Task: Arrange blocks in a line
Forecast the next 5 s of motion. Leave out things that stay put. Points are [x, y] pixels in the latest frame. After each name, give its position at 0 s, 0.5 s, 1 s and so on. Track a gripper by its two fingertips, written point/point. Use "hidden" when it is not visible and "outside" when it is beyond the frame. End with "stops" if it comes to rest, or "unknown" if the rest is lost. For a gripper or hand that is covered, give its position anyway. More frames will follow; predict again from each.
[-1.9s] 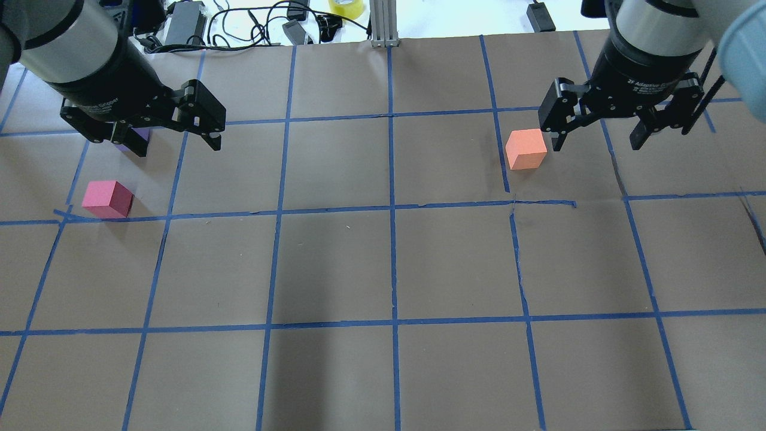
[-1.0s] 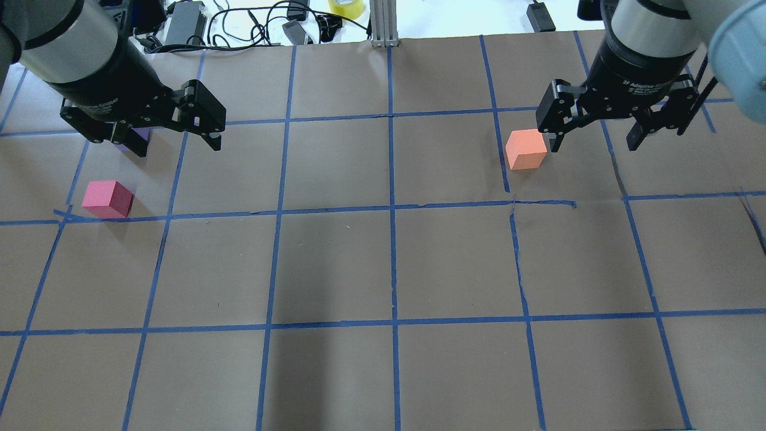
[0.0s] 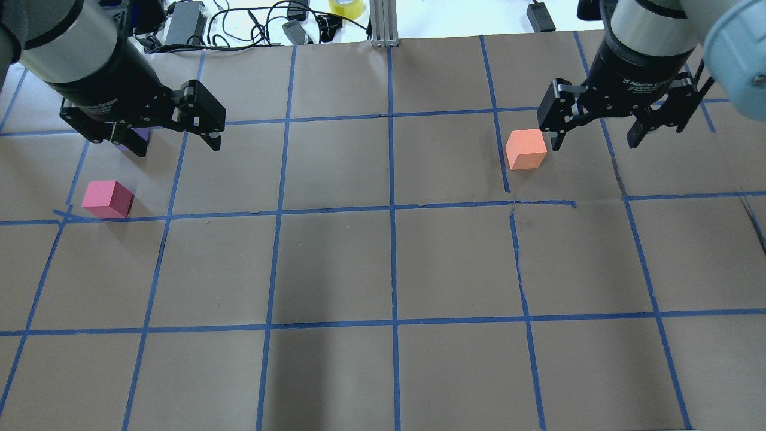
orange block: [525, 150] [525, 150] [525, 150] [525, 150] [525, 150] [525, 151] [523, 142] [476, 144] [423, 146] [377, 150] [367, 160]
robot's right gripper: [557, 143]/[627, 142] [536, 125]/[595, 123] [513, 124]/[562, 123] [516, 136]/[559, 138] [509, 144]/[551, 147] [508, 150]/[545, 148] [513, 143]/[538, 141] [459, 125]/[486, 125] [390, 132]/[416, 132] [365, 151]/[390, 150] [356, 163]/[381, 162]

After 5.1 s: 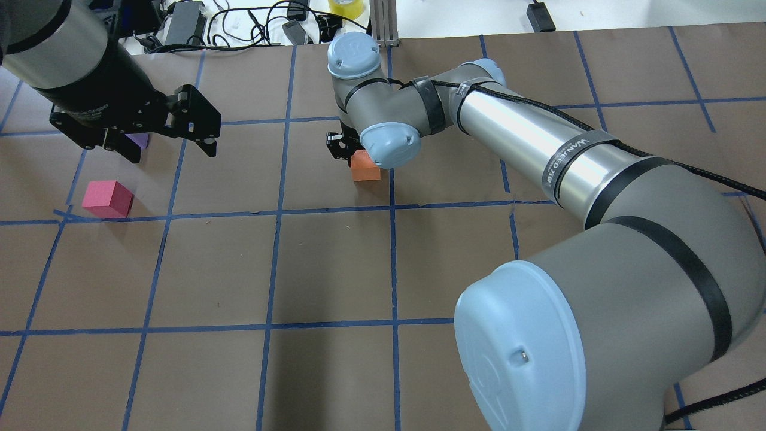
orange block: [365, 163] [364, 161] [364, 160] [364, 160] [364, 160] [364, 160] [363, 162] [363, 163] [361, 162] [351, 153] [290, 128]
robot's left gripper: [143, 157]/[212, 150] [147, 149]/[213, 144] [183, 148]/[239, 143] [249, 141]/[295, 132] [329, 137]/[371, 127] [348, 144]/[388, 141] [337, 145]/[377, 145] [338, 157]/[376, 155] [347, 162]/[372, 160] [344, 152]/[367, 150] [283, 128]/[307, 123]
robot's right gripper: [354, 162]/[380, 161] [345, 149]/[386, 148] [380, 121]/[427, 120] [442, 117]/[497, 114] [488, 140]/[547, 135] [497, 142]/[556, 136] [499, 145]/[560, 139] [504, 153]/[567, 147] [513, 146]/[576, 142] stops

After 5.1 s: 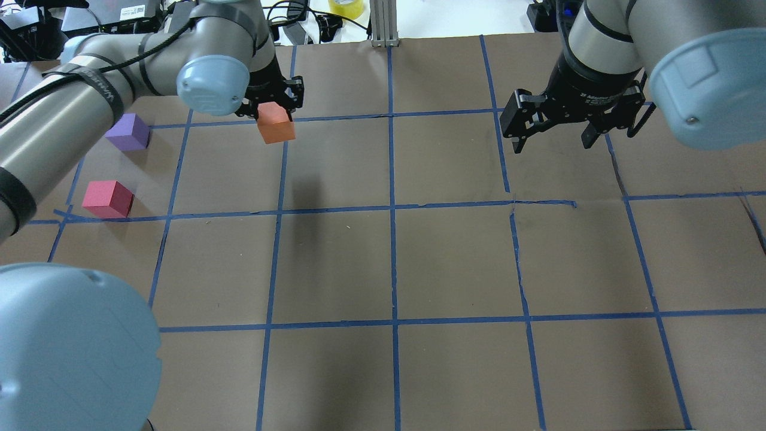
orange block: [275, 122] [170, 126] [130, 137] [104, 147] [107, 155] [113, 161] stops
robot's left gripper: [264, 123]/[288, 119] [161, 125]/[186, 122] [112, 133]/[136, 131] [92, 146]/[115, 145] [96, 154]/[118, 154] [104, 160]/[125, 160] [111, 163]/[132, 162] [111, 161]/[132, 161] [106, 160]/[134, 160] [79, 148]/[121, 149] [50, 130]/[103, 129]
robot's right gripper: [519, 147]/[582, 143] [520, 148]/[583, 144] [520, 148]/[583, 144] [522, 148]/[586, 143] [524, 148]/[587, 143] [526, 149]/[590, 143] [526, 149]/[590, 143] [525, 152]/[589, 147] [533, 153]/[597, 150] [540, 151]/[607, 148] [542, 154]/[609, 151]

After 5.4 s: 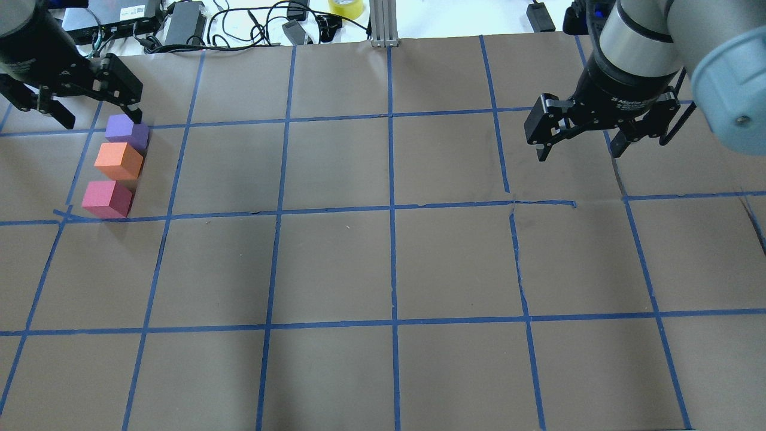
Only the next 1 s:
robot's left gripper: [77, 125]/[139, 120] [170, 129]/[235, 124] [179, 138]/[246, 135]

